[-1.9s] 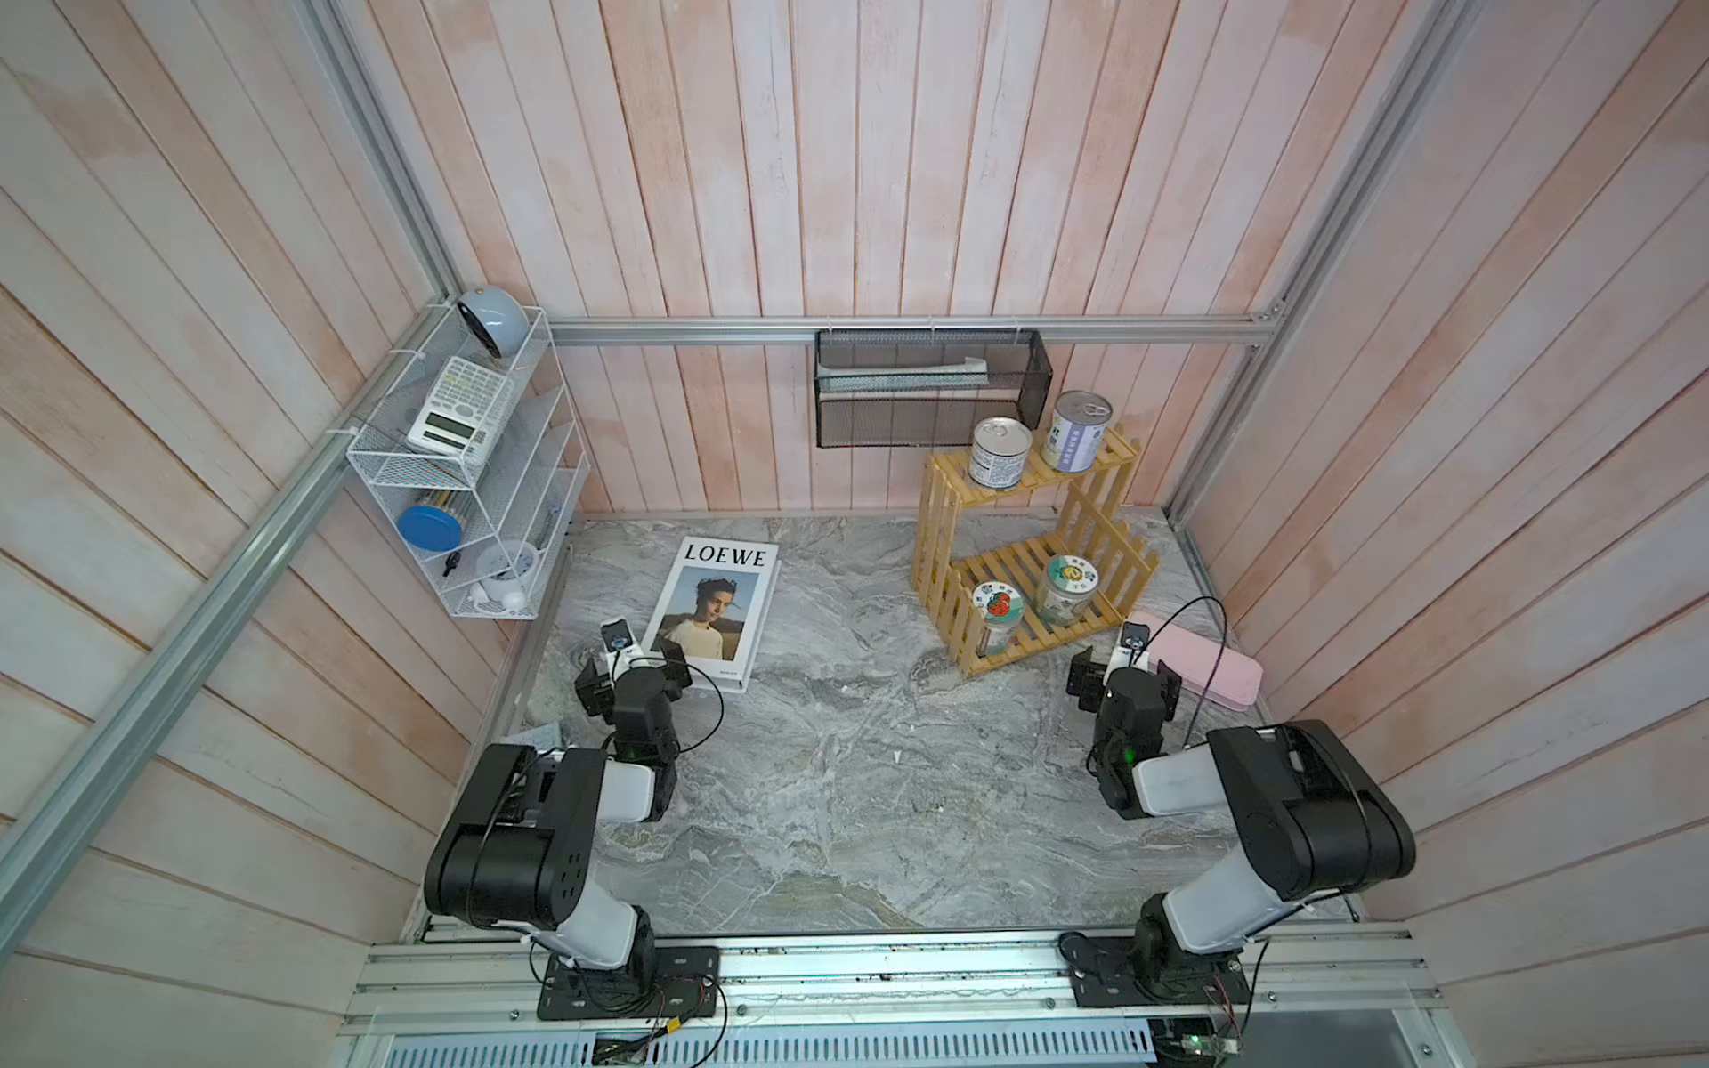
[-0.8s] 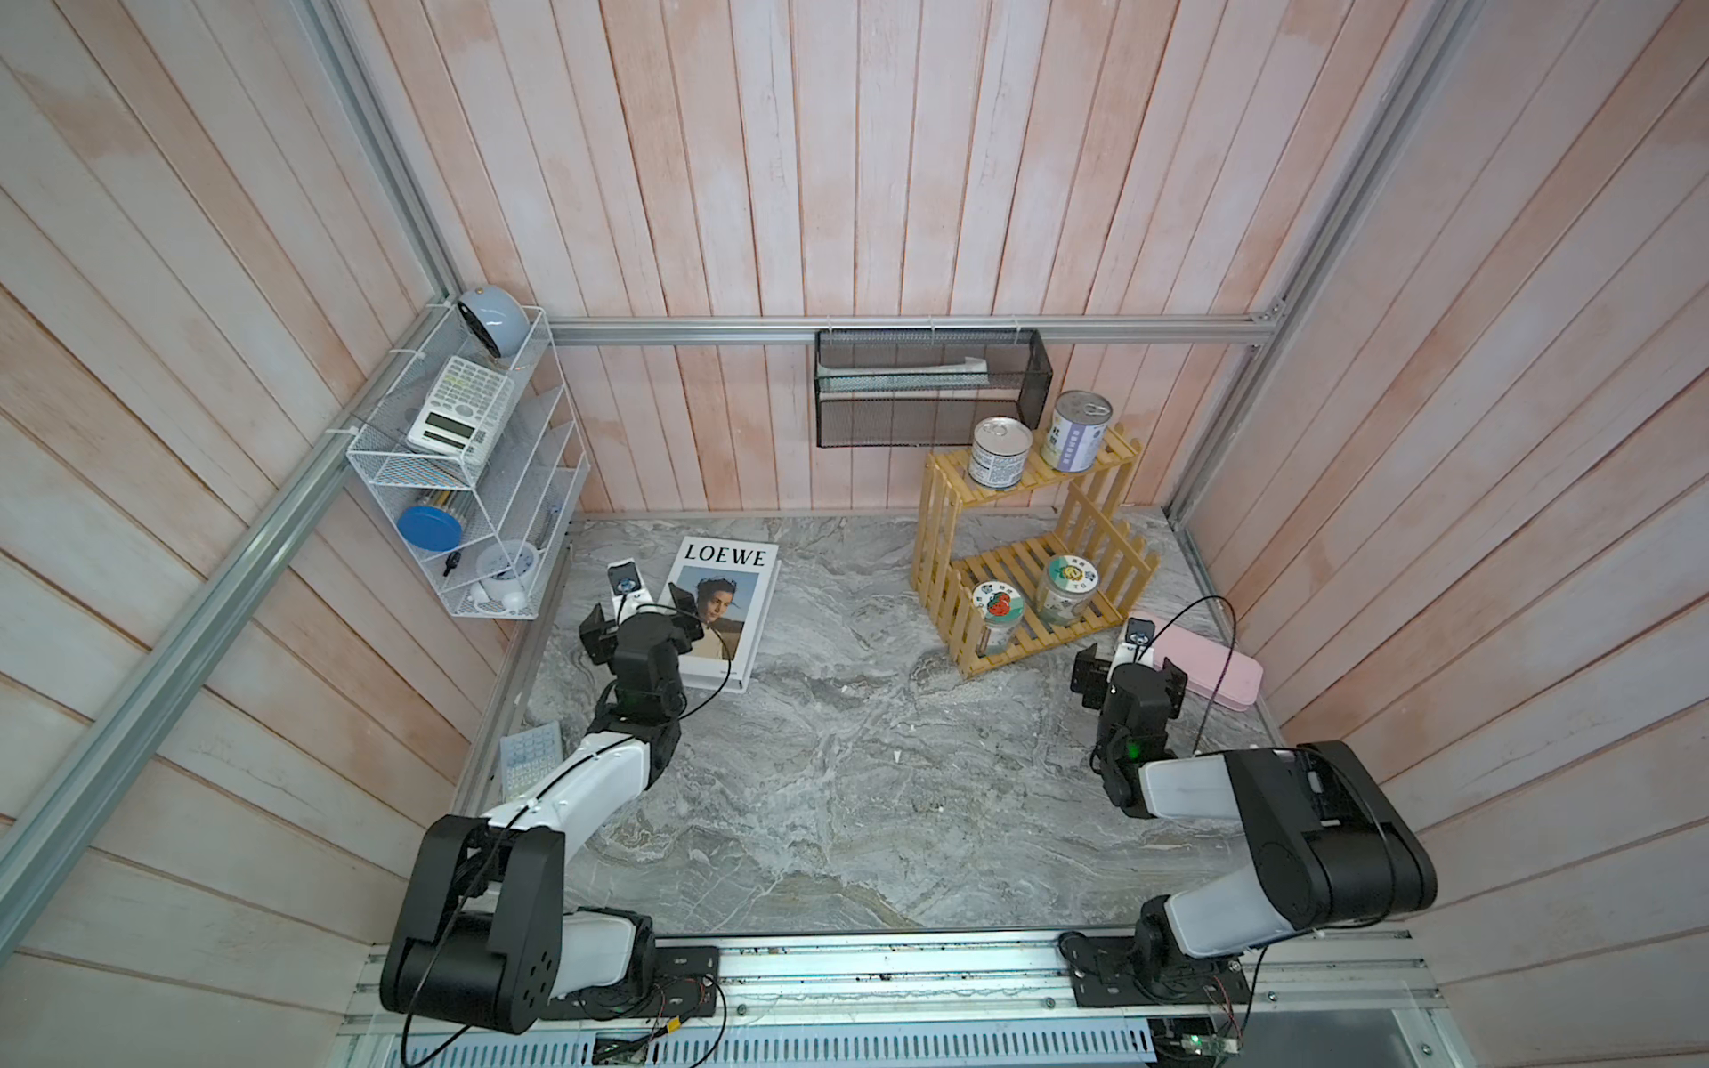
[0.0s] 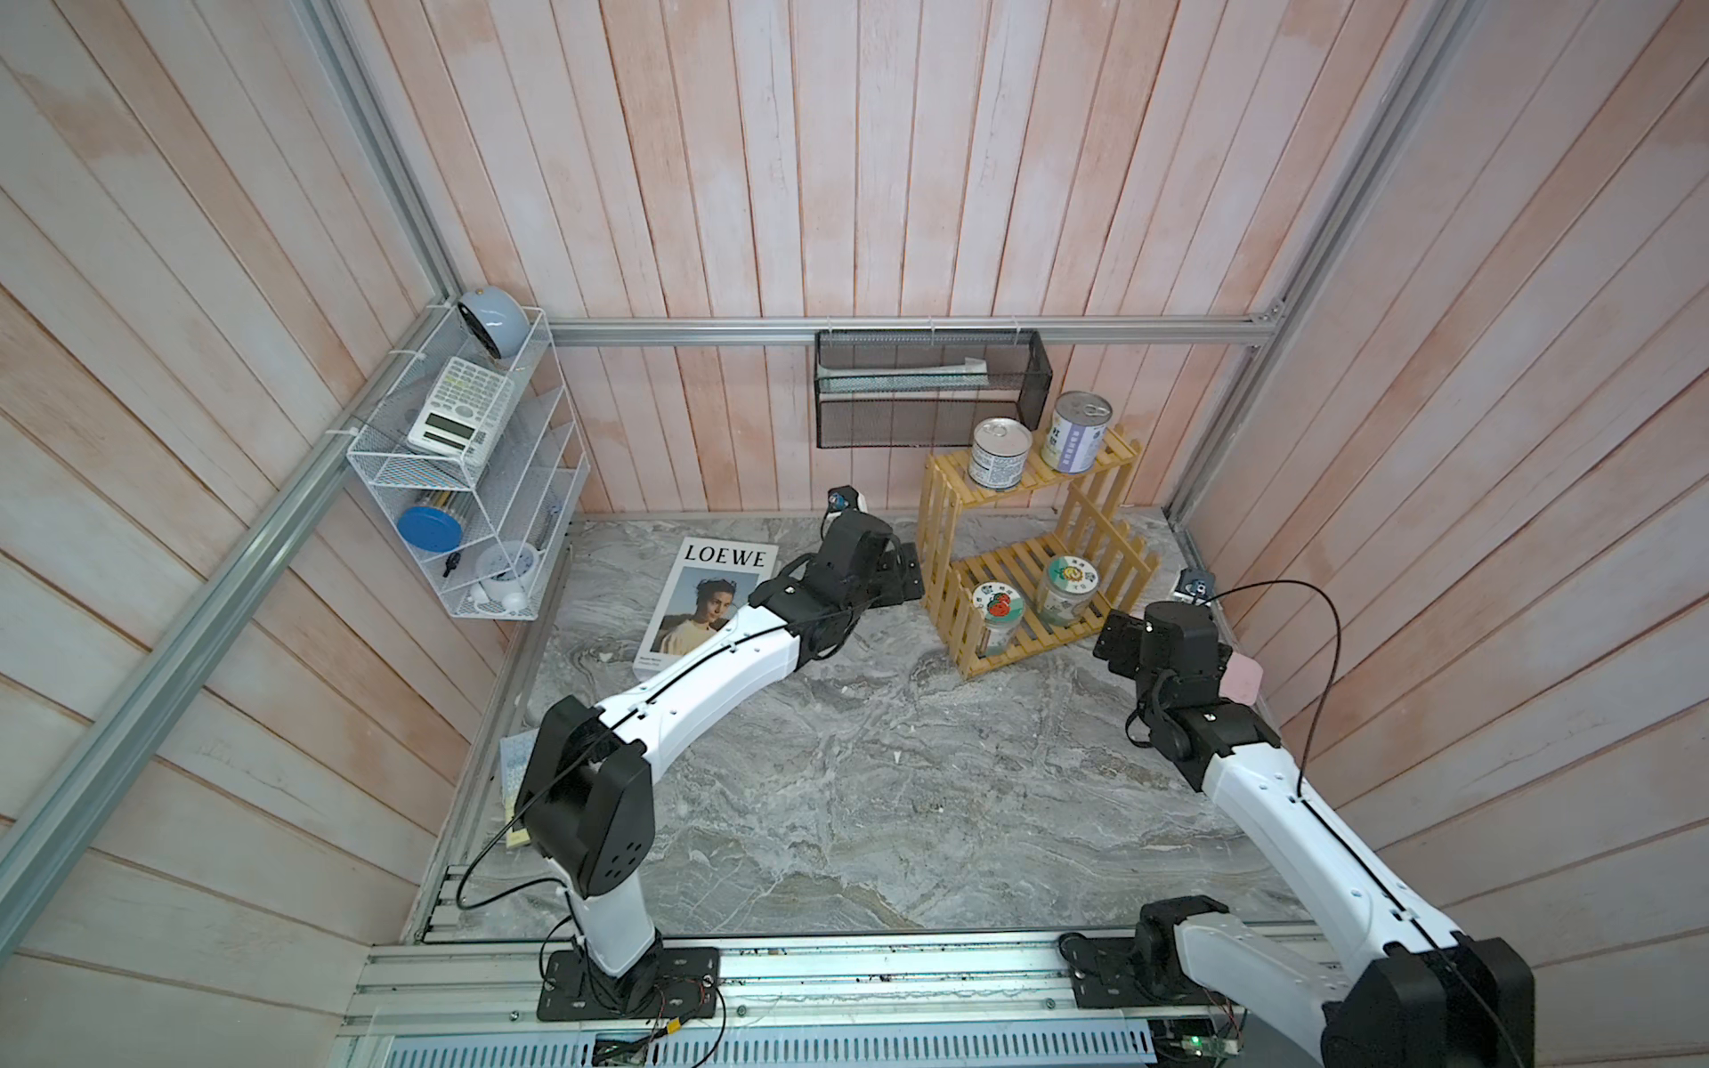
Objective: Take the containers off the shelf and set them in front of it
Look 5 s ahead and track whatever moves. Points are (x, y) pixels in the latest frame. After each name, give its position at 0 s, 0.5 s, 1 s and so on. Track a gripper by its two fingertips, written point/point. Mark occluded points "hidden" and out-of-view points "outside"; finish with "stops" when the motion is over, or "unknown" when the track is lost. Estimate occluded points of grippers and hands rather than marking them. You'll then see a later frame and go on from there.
wooden two-tier shelf: (1028, 553) (1028, 553) (1028, 553) (1028, 553) (1028, 553) (1020, 553) (1000, 553) (985, 556) (977, 558) stops
white-label tin can: (999, 451) (999, 451) (999, 451) (999, 451) (999, 451) (984, 451) (957, 453) (938, 455) (929, 457) stops
purple-label tin can: (1076, 430) (1076, 430) (1076, 430) (1076, 430) (1076, 430) (1063, 434) (1041, 439) (1025, 445) (1017, 449) stops
jar with red-picture lid: (993, 617) (993, 617) (993, 617) (993, 617) (993, 617) (976, 617) (949, 619) (927, 621) (916, 622) stops
jar with yellow-green lid: (1065, 590) (1065, 590) (1065, 590) (1065, 590) (1065, 590) (1053, 594) (1028, 600) (1010, 608) (1001, 614) stops
left gripper: (900, 553)/(921, 577) (950, 568)/(971, 594) (972, 579)/(993, 608) (979, 579)/(993, 600) (980, 579)/(991, 596) (959, 577)/(967, 593) (928, 577)/(936, 593) (906, 577)/(912, 593) (894, 577)/(900, 593) stops
right gripper: (1106, 619)/(1180, 638) (1104, 639)/(1176, 659) (1108, 646)/(1180, 667) (1108, 646)/(1180, 667) (1115, 646)/(1182, 667) (1118, 642)/(1185, 663) (1127, 602)/(1179, 630) (1102, 576)/(1115, 608) (1073, 564)/(1061, 598) stops

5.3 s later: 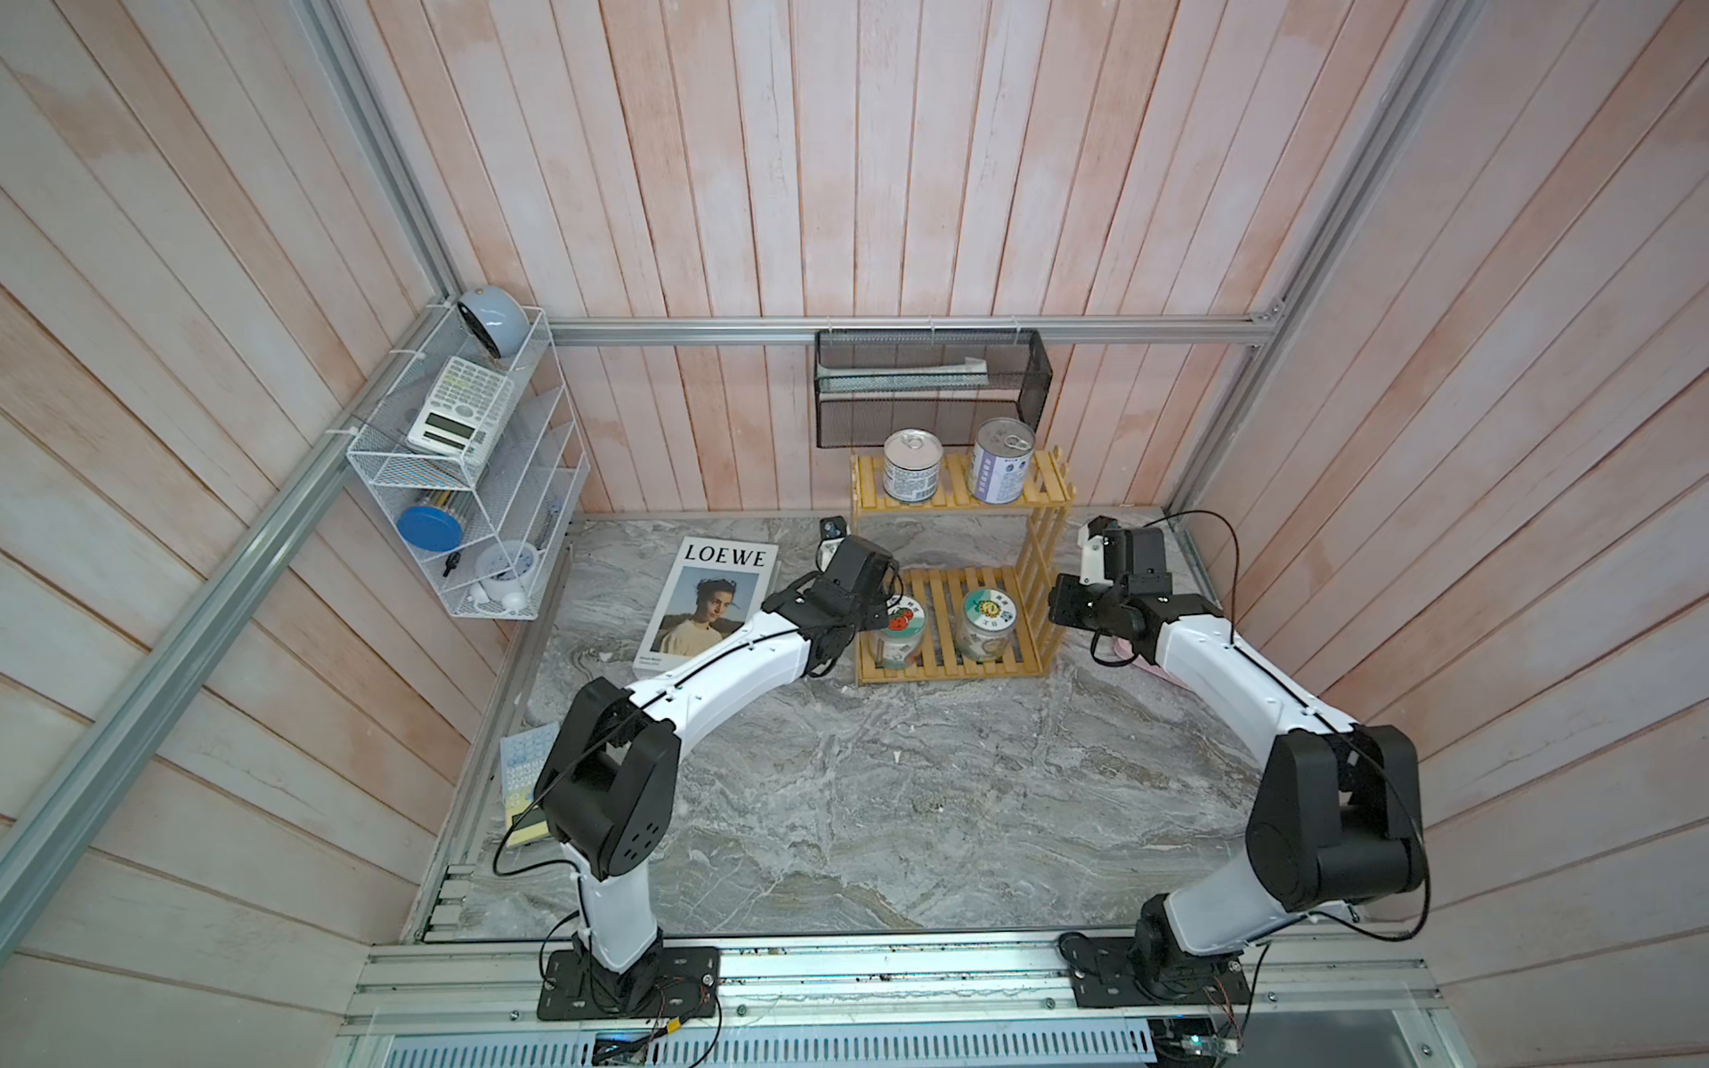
wooden two-tier shelf: (959, 566) (938, 594) (929, 611) (928, 621) stops
white-label tin can: (911, 465) (890, 489) (880, 505) (876, 514) stops
purple-label tin can: (1001, 459) (981, 489) (972, 503) (970, 512) stops
jar with red-picture lid: (897, 630) (874, 654) (865, 670) (863, 680) stops
jar with yellow-green lid: (985, 622) (965, 652) (959, 669) (957, 678) stops
left gripper: (876, 587)/(881, 603) (849, 614)/(854, 630) (833, 634)/(839, 650) (829, 649)/(834, 665) (830, 659)/(836, 677) (825, 659)/(838, 684) (815, 662)/(831, 694) (805, 654)/(817, 693) (811, 643)/(812, 695) (826, 648)/(817, 702) (828, 646)/(817, 700)
right gripper: (1058, 582)/(1049, 611) (1040, 621)/(1032, 650) (1032, 639)/(1027, 669) (1032, 647)/(1026, 677) (1033, 654)/(1028, 684) (1031, 654)/(1025, 686) (1028, 645)/(1028, 685) (1028, 607)/(1038, 654) (996, 549)/(1019, 602) (942, 531)/(968, 581) (927, 515)/(951, 563)

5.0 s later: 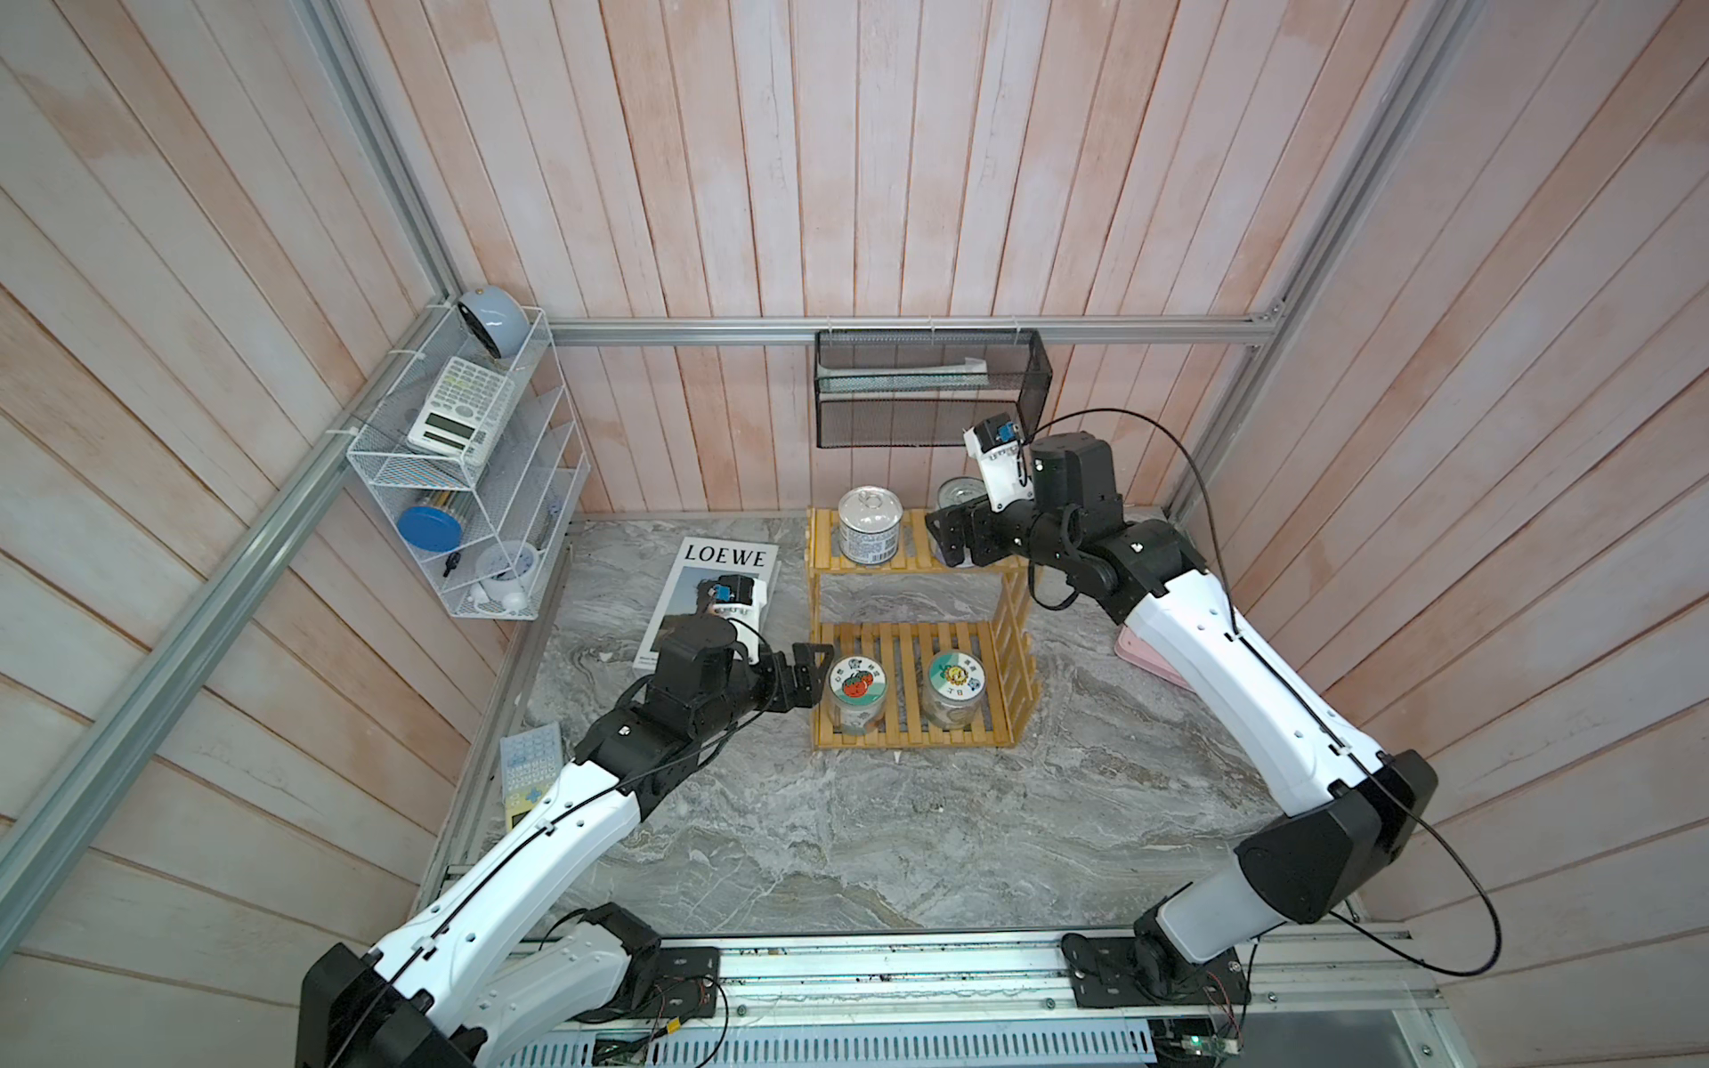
purple-label tin can: (961, 521) (961, 521) (990, 541) (1026, 567) (1021, 693) (998, 765) (990, 785) stops
left gripper: (828, 646)/(817, 700) (825, 646)/(815, 700) (825, 646)/(815, 700) (825, 646)/(815, 700) (825, 647)/(815, 700) (825, 650)/(815, 703) (827, 651)/(815, 705) (832, 652)/(818, 705) (836, 639)/(817, 692) (843, 591)/(820, 649) (875, 554)/(857, 612)
right gripper: (927, 515)/(951, 563) (932, 510)/(953, 558) (958, 532)/(983, 585) (991, 559)/(1020, 620) (990, 686)/(1021, 748) (969, 762)/(997, 817) (963, 786)/(986, 839) (960, 787)/(981, 842) (961, 778)/(982, 837) (973, 758)/(995, 819) (980, 754)/(1005, 817)

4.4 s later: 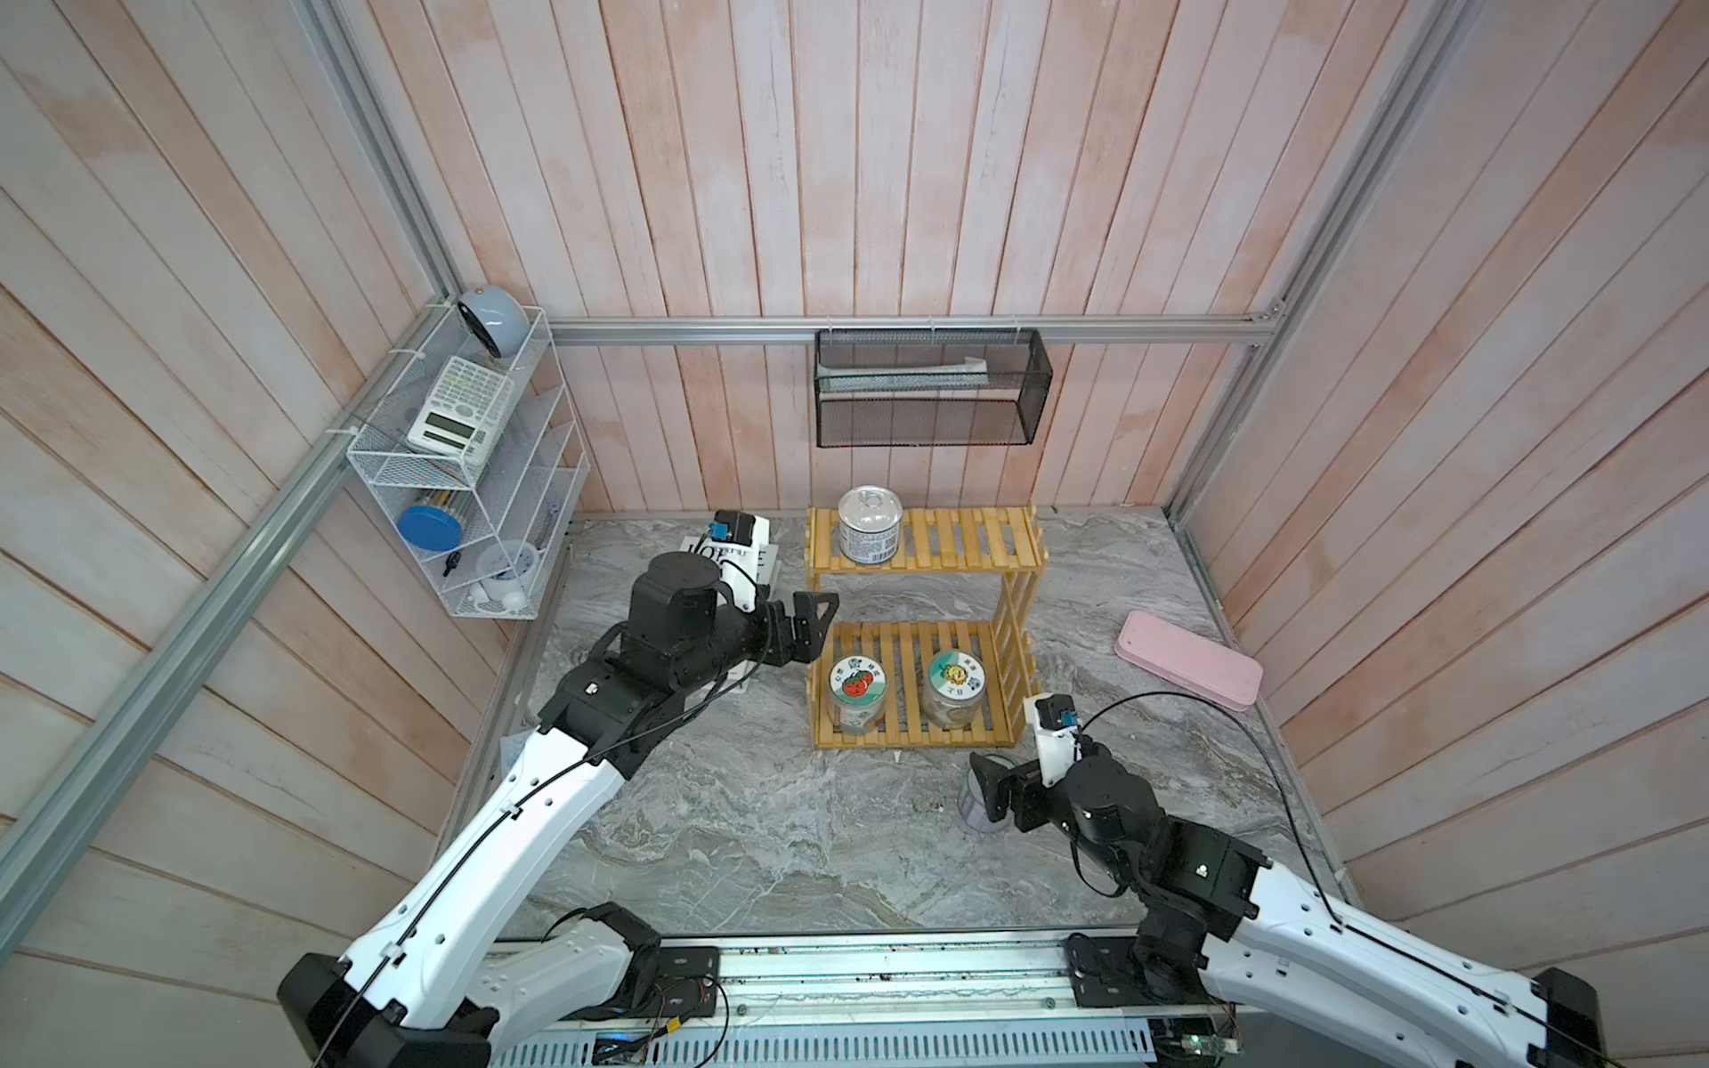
white-label tin can: (868, 523) (868, 523) (868, 523) (868, 523) (868, 523) (868, 523) (864, 544) (862, 634) (872, 713) (869, 753) (866, 771)
left gripper: (838, 595)/(815, 654) (871, 559)/(852, 617) (903, 523)/(889, 579) (919, 521)/(903, 574) (903, 510)/(889, 563) (903, 510)/(889, 563) (896, 536)/(881, 598) (894, 638)/(873, 699) (895, 719)/(882, 775) (855, 750)/(888, 789) (839, 765)/(888, 799)

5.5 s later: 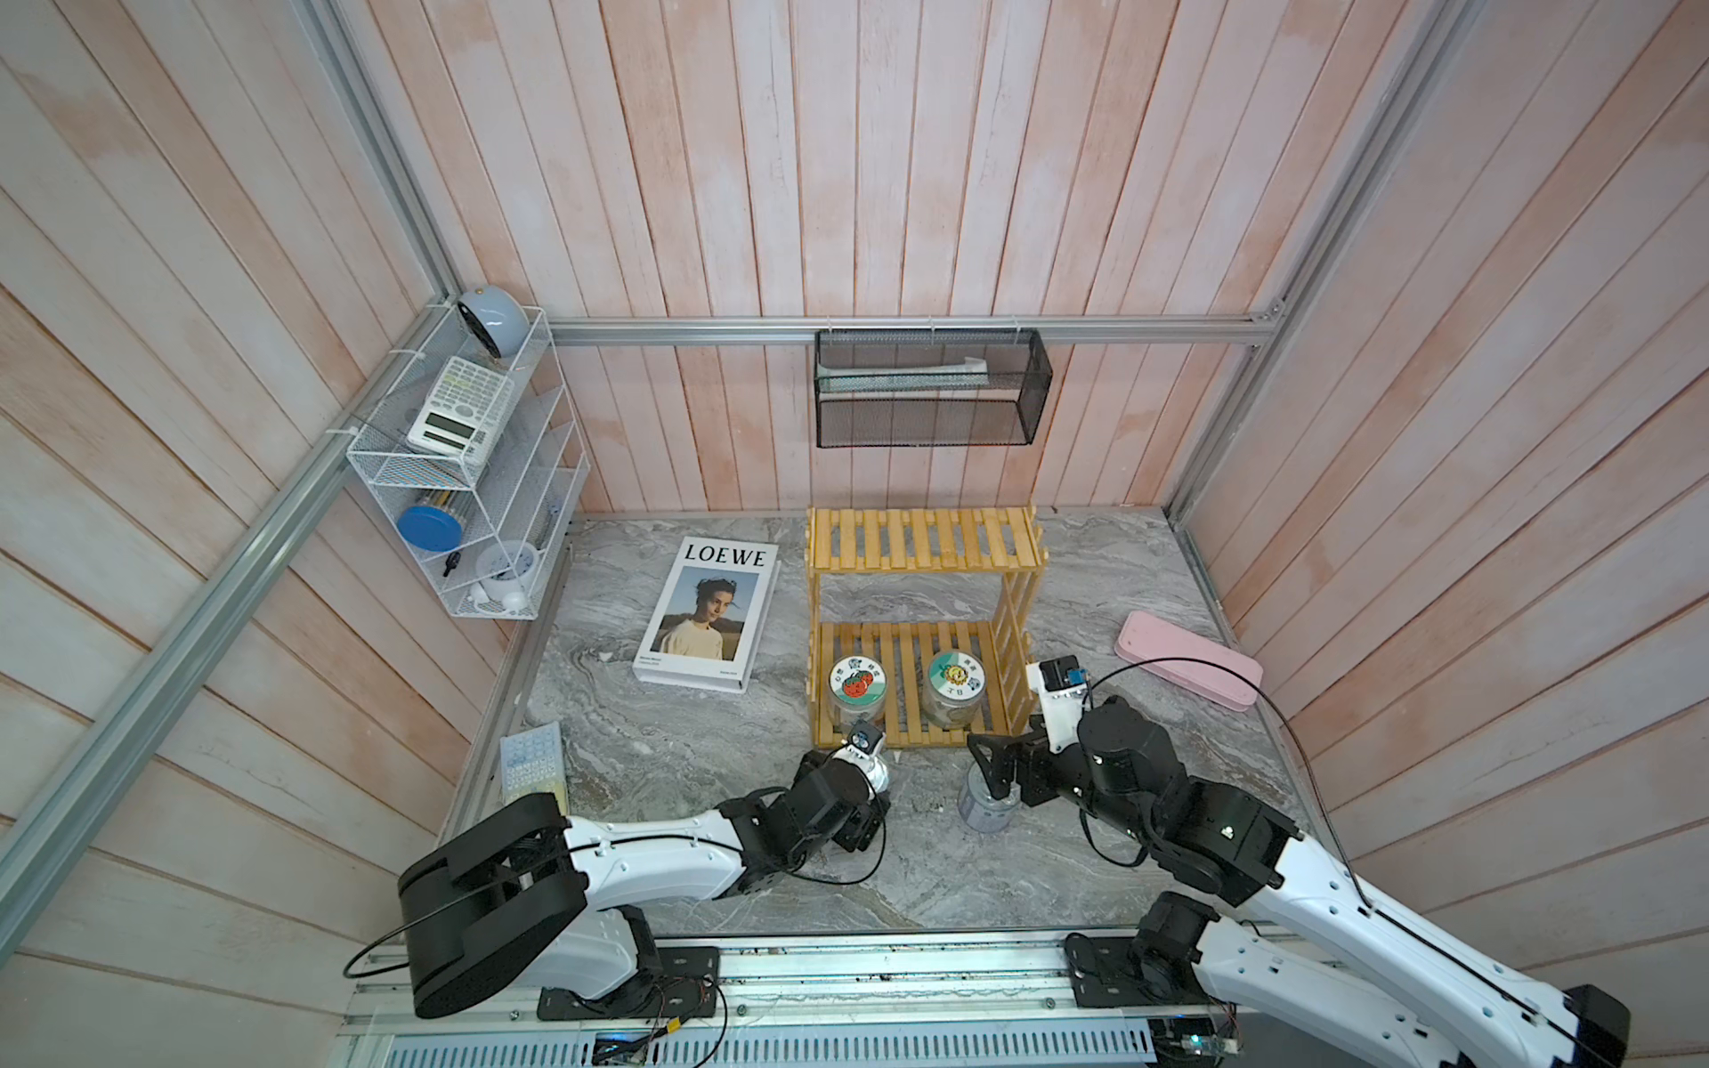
jar with yellow-green lid: (953, 689) (953, 689) (953, 689) (953, 689) (953, 689) hidden hidden hidden (973, 682) (979, 730) (980, 797)
left gripper: (833, 774)/(887, 806) (829, 771)/(888, 806) (812, 754)/(892, 806) (798, 745)/(891, 800) (783, 735)/(884, 781) (770, 727)/(876, 770) (766, 725)/(873, 766) (761, 722)/(868, 759) (761, 717)/(868, 754) stops
right gripper: (969, 740)/(999, 798) (954, 731)/(983, 789) (932, 714)/(957, 767) (923, 694)/(938, 745) (921, 679)/(930, 730) (916, 673)/(922, 721) (909, 664)/(917, 712) (918, 660)/(926, 709) (939, 667)/(948, 721) (949, 732)/(972, 790) (953, 813)/(984, 874)

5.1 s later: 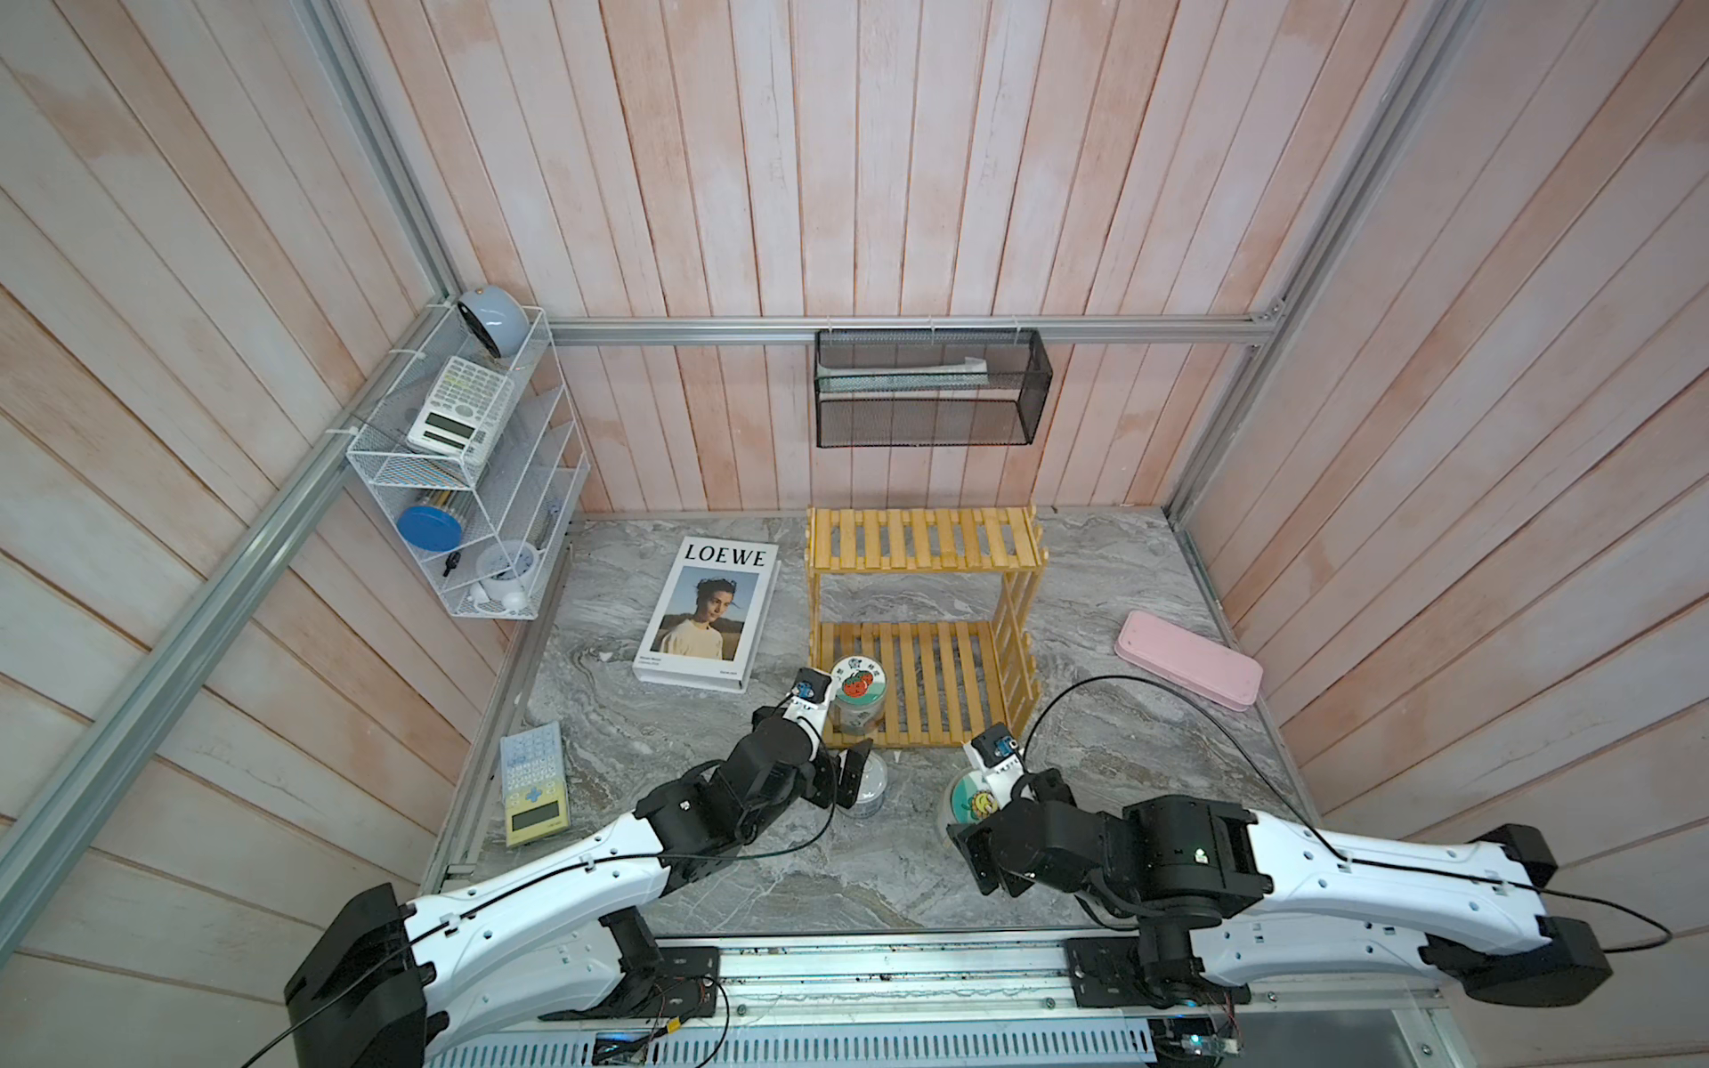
jar with yellow-green lid: (980, 812) (984, 832) (985, 849) (1001, 858) stops
left gripper: (764, 708)/(868, 745) (764, 709)/(868, 746) (764, 710)/(868, 748) (764, 709)/(869, 746) (766, 705)/(871, 740) (775, 695)/(880, 730) (803, 669)/(909, 705) (833, 667)/(933, 694) (831, 677)/(921, 690) (827, 684)/(906, 687) (825, 689)/(897, 689)
right gripper: (953, 830)/(985, 892) (956, 855)/(1008, 873) (956, 873)/(1036, 833) (975, 881)/(1053, 842) (983, 881)/(1063, 846) (985, 866)/(1078, 833) (999, 837)/(1110, 811) (1013, 822)/(1130, 798) stops

